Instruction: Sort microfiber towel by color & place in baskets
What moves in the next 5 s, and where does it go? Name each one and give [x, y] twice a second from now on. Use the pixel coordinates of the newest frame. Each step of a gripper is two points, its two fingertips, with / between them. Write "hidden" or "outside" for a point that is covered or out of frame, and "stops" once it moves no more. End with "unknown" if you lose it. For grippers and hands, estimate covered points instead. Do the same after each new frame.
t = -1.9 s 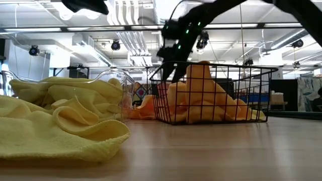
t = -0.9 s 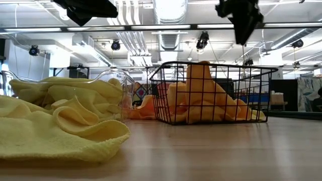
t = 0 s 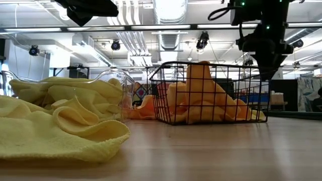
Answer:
orange microfiber towel: [150, 109] [150, 109] [150, 109] [150, 109] [150, 109] [150, 109] [150, 109] [150, 109] [150, 108] [148, 107] [142, 92]
robot's left gripper: [116, 13]/[115, 11] [118, 12]/[118, 10] [131, 12]/[131, 10] [139, 48]/[139, 48] [138, 75]/[139, 74] [142, 88]/[143, 87] [137, 96]/[142, 95] [141, 104]/[146, 102] [142, 107]/[145, 107] [145, 95]/[145, 95] [139, 57]/[139, 57]
robot's right gripper: [264, 80]/[268, 79] [265, 72]/[268, 73] [262, 55]/[265, 56] [255, 53]/[257, 54] [248, 52]/[250, 53] [243, 50]/[245, 51] [242, 48]/[244, 50] [241, 48]/[243, 50] [241, 48]/[243, 49] [240, 48]/[242, 49] [237, 47]/[239, 48]

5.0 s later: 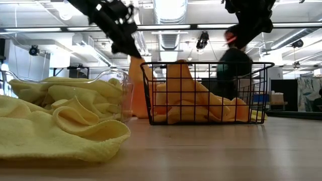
orange microfiber towel: [142, 92] [131, 65] [131, 43] [141, 39] [146, 41] [142, 42] [151, 37] [179, 38] [204, 49] [219, 71] [220, 85]
robot's left gripper: [139, 57]/[139, 57] [130, 15]/[130, 15] outside outside outside outside outside outside [125, 5]/outside [125, 21]/[126, 14] [125, 22]/[124, 11]
robot's right gripper: [237, 47]/[239, 48] [219, 38]/[221, 40] [191, 10]/[193, 12] [174, 6]/[175, 9] [170, 17]/[178, 20] [147, 6]/[155, 15] outside outside [205, 25]/[205, 25] [219, 56]/[219, 56] [215, 80]/[215, 79]

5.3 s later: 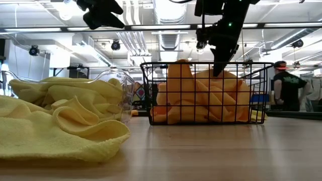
yellow microfiber towel: [56, 131] [56, 131] [56, 131] [56, 131] [57, 131] [58, 132] [60, 125] [69, 92] [77, 60] [82, 44] [84, 54]
robot's left gripper: [122, 25]/[120, 14] [117, 22]/[115, 6] [96, 5]/outside [23, 3]/outside outside [6, 133]/outside [3, 127]/[1, 128] outside outside [82, 28]/[82, 28] [75, 58]/[75, 58]
robot's right gripper: [215, 76]/[216, 75] [211, 64]/[213, 64] [209, 85]/[209, 85] [203, 61]/[206, 62] [200, 30]/[204, 37] [208, 16]/[210, 27] [208, 15]/[210, 26] [210, 15]/[211, 25] [208, 16]/[209, 26] [201, 20]/[204, 24] outside/[172, 4]

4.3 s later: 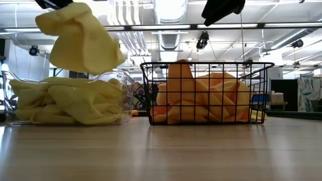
yellow microfiber towel: [81, 40] [84, 50] [86, 60] [87, 65] [87, 67] [88, 69] [88, 69] [88, 70] [86, 74] [83, 77] [82, 77]
robot's left gripper: [81, 18]/[81, 18] [79, 46]/[79, 46] [78, 61]/[78, 61] [85, 55]/[85, 55] [84, 60]/[84, 60] [79, 58]/[81, 60] [71, 42]/[69, 45] [81, 48]/[80, 48] [79, 74]/[79, 74] [69, 91]/[69, 91] [73, 85]/[73, 85]
robot's right gripper: [205, 18]/[206, 25] [190, 14]/[193, 15] outside/[140, 1] [111, 24]/[119, 29] [103, 45]/[111, 48] [100, 56]/[109, 58] [101, 57]/[109, 59] [112, 37]/[118, 40] [93, 30]/[101, 36] [84, 49]/[94, 53] [96, 33]/[104, 37]

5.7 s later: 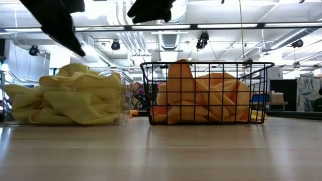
black wire basket: [207, 93] [207, 93] [207, 93] [207, 93] [207, 93] [208, 92] [216, 90] [216, 90] [217, 90] [210, 91] [200, 92]
orange microfiber towel: [222, 94] [222, 94] [222, 94] [222, 94] [222, 94] [225, 94] [234, 96] [234, 96] [234, 95] [227, 94] [219, 94]
robot's left gripper: [83, 55]/[83, 55] [80, 82]/[80, 82] [93, 54]/[93, 54] [103, 34]/[103, 34] [103, 34]/[103, 34] [103, 34]/[103, 34] [104, 33]/[104, 33] [141, 24]/[141, 24] [154, 67]/[154, 67] [148, 75]/[148, 75] [154, 62]/[154, 62]
robot's right gripper: [130, 17]/[134, 22] [136, 21]/[139, 26] [179, 28]/[182, 29] [212, 65]/[217, 65] [240, 89]/[248, 88] [237, 105]/[247, 106] [228, 91]/[237, 94] [226, 47]/[233, 53] [231, 14]/[232, 27] [227, 23]/[228, 35] [221, 49]/[227, 53]

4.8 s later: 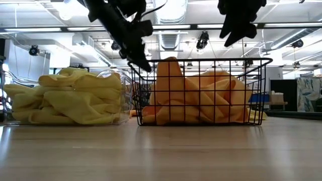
yellow microfiber towel: [242, 113] [242, 113] [242, 113] [242, 113] [242, 112] [222, 90] [197, 37] [184, 23] [152, 30] [131, 35] [111, 39]
robot's left gripper: [149, 71]/[149, 71] [149, 46]/[149, 46] outside outside outside outside outside outside outside outside outside
robot's right gripper: [221, 38]/[225, 46] [224, 65]/[232, 66] [231, 95]/[241, 93] [230, 109]/[239, 109] [232, 113]/[233, 113] [219, 65]/[219, 65] outside outside outside outside outside

